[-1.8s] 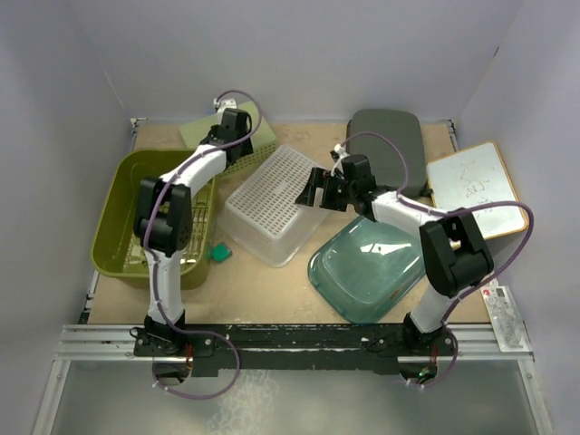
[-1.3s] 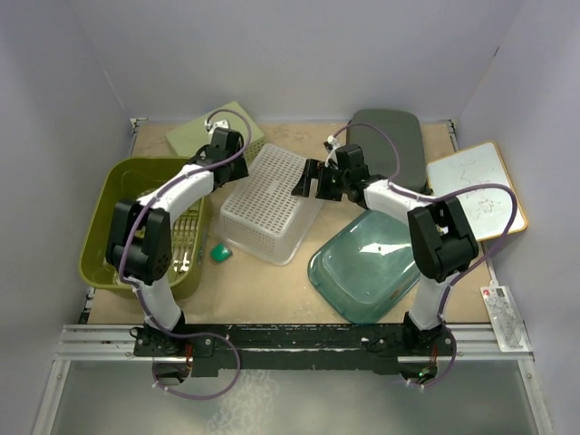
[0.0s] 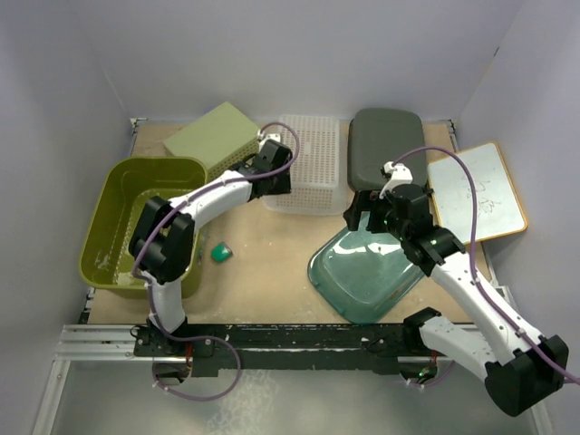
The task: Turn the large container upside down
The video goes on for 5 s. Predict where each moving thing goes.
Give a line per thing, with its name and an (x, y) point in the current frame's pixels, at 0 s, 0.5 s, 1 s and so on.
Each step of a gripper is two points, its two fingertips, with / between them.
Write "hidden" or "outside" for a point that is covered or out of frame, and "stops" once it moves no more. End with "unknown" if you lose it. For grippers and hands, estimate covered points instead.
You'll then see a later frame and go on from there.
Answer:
large olive green tub: (145, 225) (146, 225) (149, 231) (153, 215) (185, 198) (233, 205) (273, 218) (270, 237) (268, 241) (265, 238) (263, 235)
robot's left gripper: (271, 189)/(286, 188) (212, 169)/(235, 167) (197, 220)/(206, 218) (186, 183)/(188, 183) (229, 173)/(231, 173) (262, 184)/(263, 183) (259, 194)/(260, 193) (256, 213)/(256, 212) (257, 212)/(257, 211) (248, 207)/(251, 206) (246, 206)/(248, 206)
robot's right gripper: (345, 214)/(376, 212) (347, 216)/(378, 214) (344, 216)/(374, 214) (342, 215)/(372, 213) (340, 214)/(370, 212) (341, 212)/(371, 211) (325, 212)/(350, 211) (313, 207)/(330, 209) (301, 217)/(302, 219) (303, 217)/(292, 215) (297, 212)/(300, 206)

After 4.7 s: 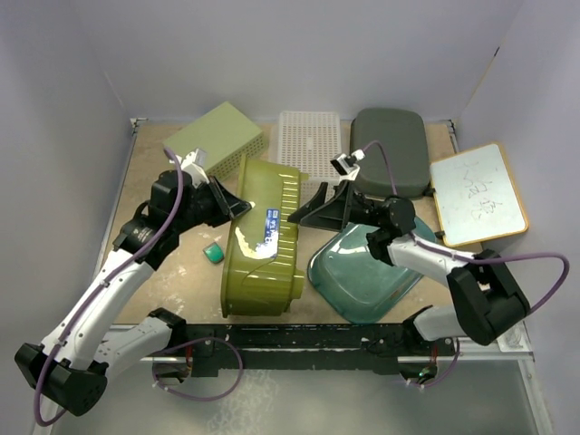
large olive green tub: (263, 237) (263, 234) (264, 231) (260, 230) (254, 228) (248, 227) (241, 228) (243, 232) (245, 258) stops
robot's left gripper: (246, 207)/(248, 206) (246, 205)/(248, 204) (248, 202)/(250, 201) (248, 201)/(250, 200) (246, 197)/(248, 196) (231, 199)/(236, 196) (213, 199)/(226, 191) (193, 208)/(215, 193) (164, 235)/(193, 221) (155, 194)/(187, 181) (172, 187)/(204, 176)
robot's right gripper: (301, 220)/(288, 218) (299, 210)/(310, 204) (295, 227)/(305, 227) (292, 218)/(298, 216) (291, 213)/(292, 214) (282, 215)/(282, 217) (271, 217)/(269, 218) (256, 210)/(248, 204) (239, 221)/(234, 219) (249, 232)/(255, 223) (305, 287)/(324, 269)

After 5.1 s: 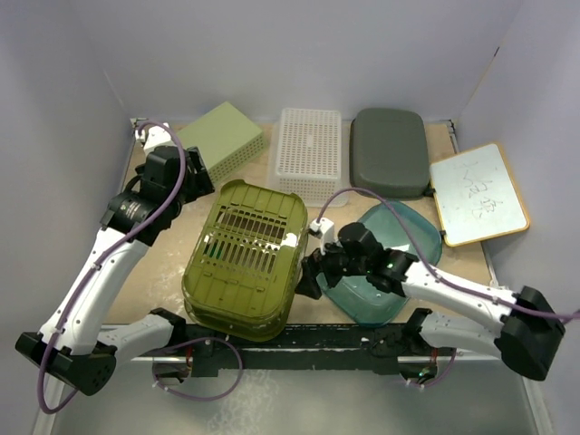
large olive green tub: (246, 260) (216, 247) stops
robot's left gripper: (174, 188)/(205, 178) (174, 188)/(205, 178) (183, 185)/(213, 174) (187, 187)/(216, 176) (182, 184)/(211, 173) (173, 184)/(202, 171) (163, 190)/(192, 174) (155, 193)/(182, 175) stops
robot's right gripper: (294, 291)/(311, 271) (247, 262)/(264, 241) (336, 195)/(369, 194) (368, 203)/(401, 213) (376, 200)/(409, 213) (376, 201)/(409, 213) (375, 201)/(408, 214) (370, 202)/(403, 215) stops

